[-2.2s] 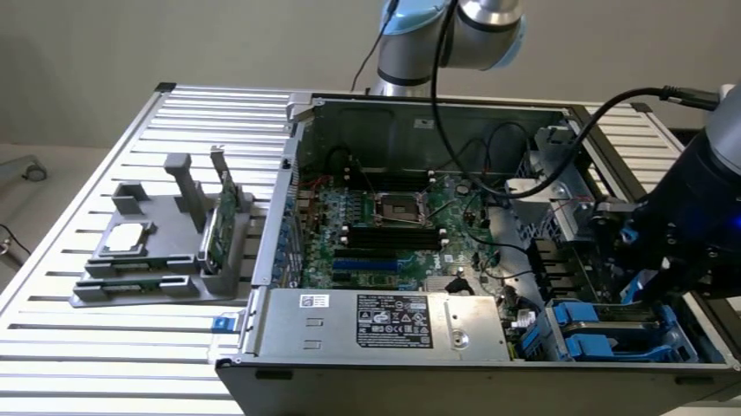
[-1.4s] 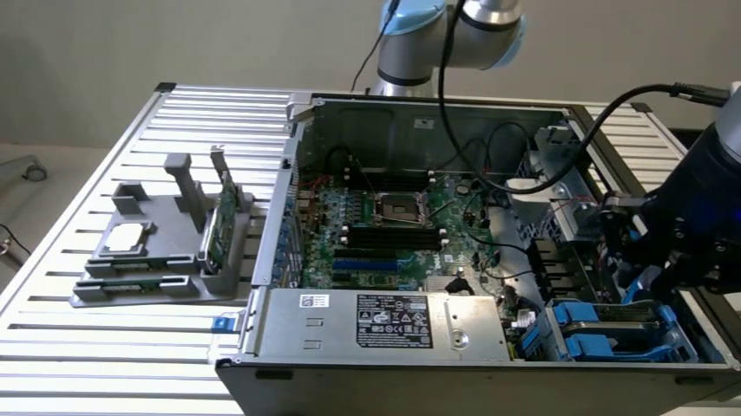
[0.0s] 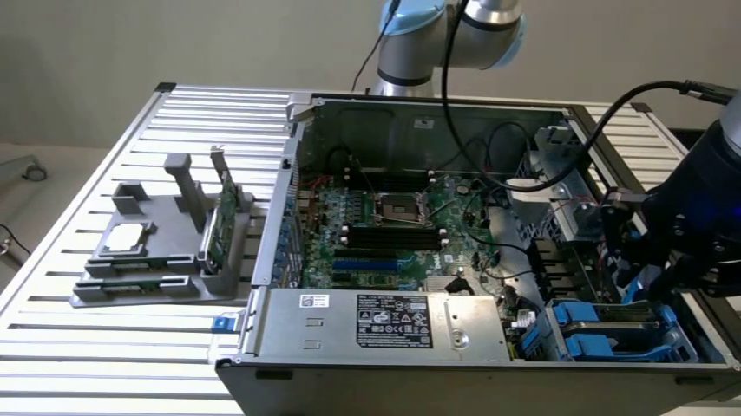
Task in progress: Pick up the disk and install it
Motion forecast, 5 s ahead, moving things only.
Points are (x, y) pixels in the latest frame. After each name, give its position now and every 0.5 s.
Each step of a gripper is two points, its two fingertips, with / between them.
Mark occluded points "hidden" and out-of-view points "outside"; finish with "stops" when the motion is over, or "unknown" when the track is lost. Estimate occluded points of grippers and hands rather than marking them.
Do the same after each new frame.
gripper: (653, 292)/(626, 280) (655, 294)/(628, 281) (657, 296)/(630, 281) (658, 297)/(633, 282) (660, 299)/(634, 282) (667, 299)/(641, 282) (672, 300)/(647, 283) (672, 303)/(647, 286) stops

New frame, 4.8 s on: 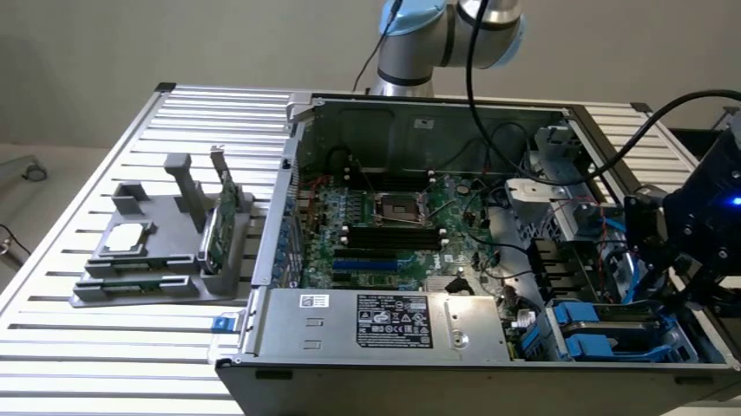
gripper: (671, 309)/(647, 290) (668, 303)/(645, 285) (674, 302)/(651, 284) (675, 305)/(652, 287) (671, 306)/(648, 287) (668, 306)/(646, 287) (667, 301)/(645, 283) (671, 301)/(649, 282) (672, 302)/(650, 284) (666, 300)/(653, 289) (660, 298)/(654, 292)

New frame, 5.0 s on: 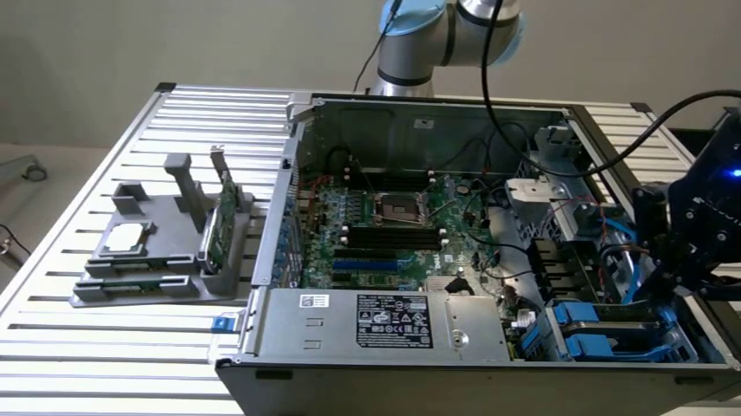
gripper: (660, 298)/(654, 292) (654, 298)/(648, 293) (649, 298)/(643, 292) (643, 296)/(637, 290) (642, 296)/(636, 290) (638, 295)/(632, 290) stops

